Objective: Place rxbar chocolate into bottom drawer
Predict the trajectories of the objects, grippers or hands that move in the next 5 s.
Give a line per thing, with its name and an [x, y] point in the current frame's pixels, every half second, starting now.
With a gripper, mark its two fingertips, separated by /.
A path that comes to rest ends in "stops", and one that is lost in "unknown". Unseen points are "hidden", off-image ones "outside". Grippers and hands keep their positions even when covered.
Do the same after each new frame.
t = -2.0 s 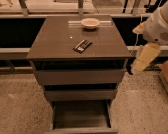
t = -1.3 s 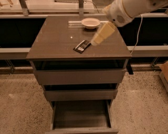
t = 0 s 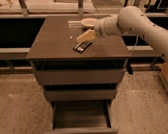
robot gripper with yellow fingers: [78, 41]/[95, 22] [78, 45]/[94, 25] [77, 48]/[92, 29] [76, 50]/[90, 32] [76, 51]/[87, 36] [76, 50]/[83, 40] [77, 50]/[82, 41] stops

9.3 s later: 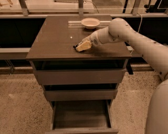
robot gripper with yellow fingers: [77, 50]/[82, 41] [77, 50]/[82, 41] [77, 50]/[82, 41] [77, 50]/[82, 41] [77, 50]/[82, 41] [77, 50]/[82, 41] [77, 50]/[82, 41] [77, 50]/[88, 36] [76, 51]/[89, 35] [76, 50]/[84, 39] [76, 50]/[82, 41]

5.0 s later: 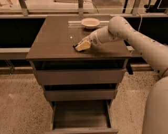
black rxbar chocolate bar: [82, 45] [82, 44] [89, 41] [99, 35] [109, 30] [108, 35] [105, 49] [103, 66] [101, 83] [97, 90] [93, 97]
robot gripper with yellow fingers: [76, 50]/[82, 41] [77, 49]/[82, 40] [85, 45]/[89, 35] [95, 40]/[99, 28] [105, 35]/[109, 21] [104, 40]/[108, 25] [101, 55]/[104, 41] [100, 74]/[100, 58] [98, 92]/[97, 76] [94, 98]/[93, 83] [90, 104]/[89, 91]

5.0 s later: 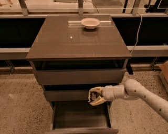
black rxbar chocolate bar: [93, 97] [96, 101] [98, 105] [101, 107] [103, 109] [98, 113] [94, 118] [94, 118] [94, 118] [93, 118] [94, 120]
robot gripper with yellow fingers: [90, 104]/[89, 91] [93, 107]/[93, 95] [95, 111]/[96, 99] [97, 113]/[99, 102] [99, 114]/[101, 103] [96, 119]/[96, 107] [92, 124]/[92, 113] [92, 124]/[91, 113] [91, 125]/[91, 113] [91, 124]/[91, 111] [92, 127]/[92, 108]

